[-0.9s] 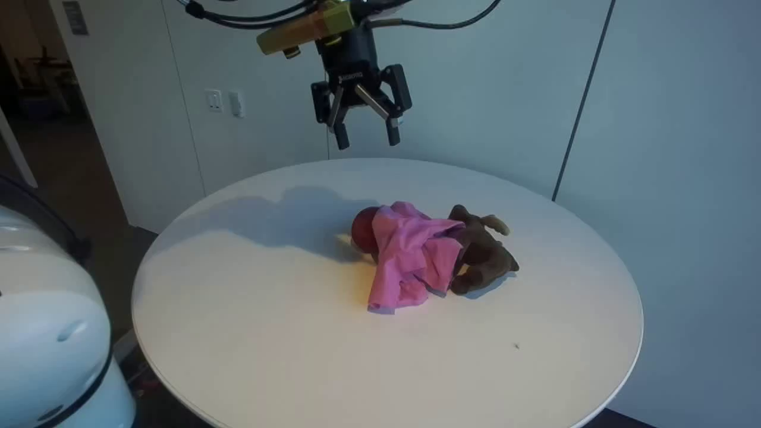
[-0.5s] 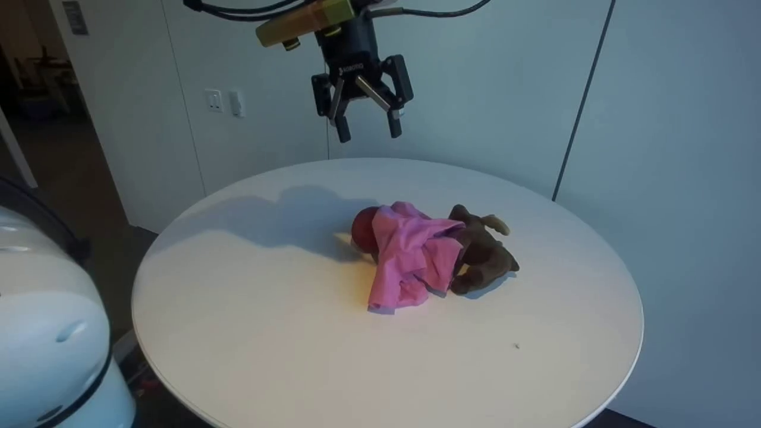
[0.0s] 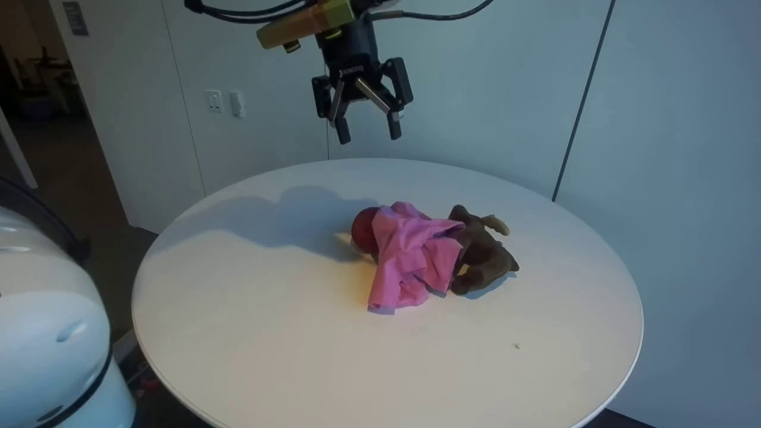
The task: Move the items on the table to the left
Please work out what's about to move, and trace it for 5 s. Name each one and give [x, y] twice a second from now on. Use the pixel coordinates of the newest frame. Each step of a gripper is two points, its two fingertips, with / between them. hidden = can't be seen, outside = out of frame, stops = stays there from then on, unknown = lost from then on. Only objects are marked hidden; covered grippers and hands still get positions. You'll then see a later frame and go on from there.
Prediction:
pink cloth: [411, 254] [411, 254] [402, 264] [379, 263] [390, 218] [401, 172] [368, 133] [292, 134] [263, 175] [268, 196] [268, 196]
red and green plush toy: [373, 233] [373, 233] [366, 240] [356, 239] hidden hidden hidden hidden [243, 152] [239, 188] [239, 188]
gripper: [397, 138]/[350, 143] [397, 195]/[355, 195] [382, 251]/[342, 241] [357, 258]/[339, 247] [364, 251]/[359, 248] [409, 172]/[403, 170] [362, 112]/[357, 109] [272, 99]/[266, 97] [259, 149]/[239, 145] [349, 113]/[309, 112] [465, 159]/[421, 166]

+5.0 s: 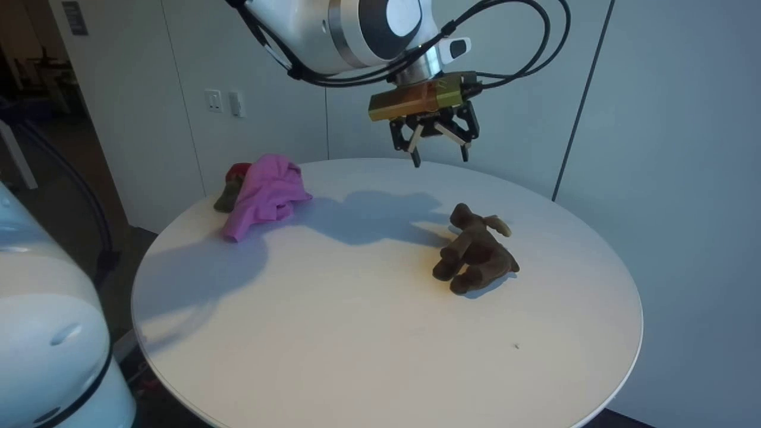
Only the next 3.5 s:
brown stuffed animal: [477, 251] [477, 251] [474, 252] [469, 231] [448, 184] [372, 129] [293, 122] [270, 166]
gripper: [465, 159]/[421, 166] [477, 223]/[432, 224] [464, 261]/[432, 256] [456, 240]/[448, 239] [440, 187]/[436, 186] [363, 129]/[358, 128] [282, 125]/[277, 124] [267, 157]/[246, 153]

